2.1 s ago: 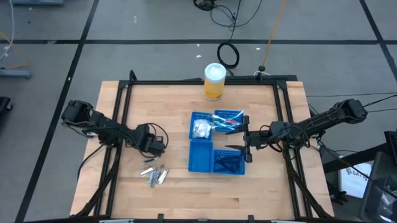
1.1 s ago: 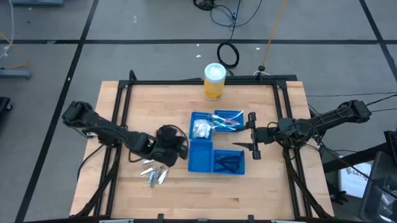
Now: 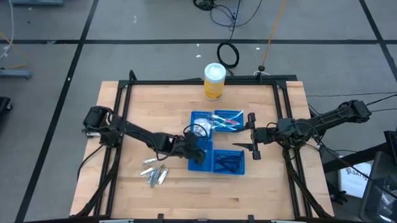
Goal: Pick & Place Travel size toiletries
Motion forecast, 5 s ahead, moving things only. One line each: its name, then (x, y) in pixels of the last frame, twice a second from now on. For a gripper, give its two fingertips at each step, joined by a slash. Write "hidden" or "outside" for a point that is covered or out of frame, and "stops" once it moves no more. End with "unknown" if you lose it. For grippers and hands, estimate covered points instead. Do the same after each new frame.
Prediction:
silver nail clipper: (150, 161) (150, 161) hidden hidden hidden hidden hidden hidden hidden (165, 155) (176, 150)
robot's left gripper: (199, 147)/(206, 152) (179, 149)/(186, 158) (151, 155)/(158, 165) (137, 155)/(144, 163) (141, 156)/(148, 165) (147, 160)/(150, 163) (156, 159)/(159, 162) (156, 155)/(162, 161) (158, 157)/(163, 161) (163, 153)/(163, 154) (177, 149)/(178, 150)

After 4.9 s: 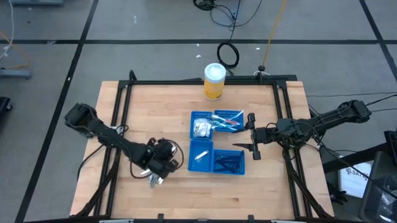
silver nail clipper: (171, 151) (196, 148) (203, 153) (205, 157) (207, 161) stops
silver nail clipper: (148, 171) (148, 171) (148, 171) (148, 171) (148, 171) hidden hidden hidden hidden (153, 164) (154, 163)
robot's left gripper: (173, 151)/(173, 152) (197, 150)/(197, 151) (203, 154)/(204, 155) (202, 155)/(203, 157) (192, 157)/(197, 163) (168, 170)/(172, 176) (151, 172)/(155, 177) (146, 171)/(150, 175) (148, 165)/(152, 168) (149, 166)/(150, 167) (149, 163)/(149, 163)

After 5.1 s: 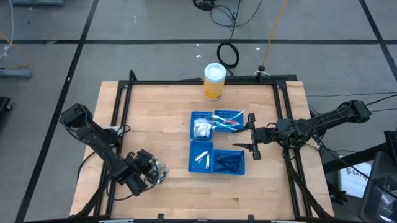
silver nail clipper: (154, 163) (169, 155) (200, 149) (203, 154) (203, 154) (203, 155) (203, 156) (203, 159) stops
robot's left gripper: (150, 163)/(150, 164) (167, 158)/(168, 158) (198, 153)/(198, 154) (203, 156)/(203, 157) (202, 157)/(203, 157) (202, 157)/(203, 158) (202, 157)/(203, 158) (201, 158)/(204, 160) (198, 156)/(202, 163) (172, 163)/(177, 170) (152, 174)/(159, 179)

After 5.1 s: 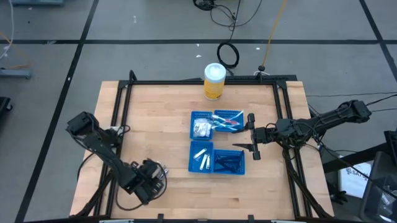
silver nail clipper: (154, 170) (155, 168) (155, 168) (156, 167) (156, 167) (156, 166) (167, 162) (183, 157) (200, 152) (203, 154) (203, 156)
robot's left gripper: (149, 173)/(156, 178) (148, 168)/(155, 173) (151, 168)/(158, 173) (151, 168)/(158, 173) (151, 169)/(157, 173) (154, 170)/(155, 171) (164, 166)/(165, 167) (189, 158)/(190, 159) (203, 152)/(204, 153) (203, 158)/(204, 159) (203, 156)/(206, 160)

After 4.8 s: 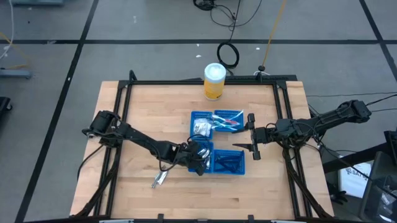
silver nail clipper: (160, 172) (160, 172) (160, 172) hidden hidden hidden hidden hidden hidden (174, 152) (190, 151)
robot's left gripper: (204, 157)/(206, 159) (202, 157)/(206, 163) (184, 162)/(188, 168) (164, 175)/(169, 179) (160, 167)/(163, 169) (159, 167)/(162, 169) (160, 169)/(163, 171) (158, 167)/(161, 169) (164, 159)/(164, 160) (180, 150)/(180, 151) (200, 146)/(201, 146)

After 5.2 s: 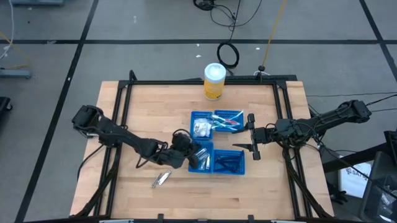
silver nail clipper: (197, 151) (202, 155) (202, 156) (203, 157) stops
silver nail clipper: (156, 181) (156, 181) (156, 181) (156, 181) hidden hidden hidden hidden hidden (166, 171) (194, 159)
robot's left gripper: (201, 145)/(202, 146) (204, 150)/(204, 150) (204, 150)/(204, 150) (203, 149)/(206, 152) (200, 159)/(202, 165) (167, 182)/(172, 187) (152, 181)/(158, 184) (152, 179)/(157, 183) (155, 175)/(156, 176) (163, 164)/(163, 164) (192, 163)/(193, 163)

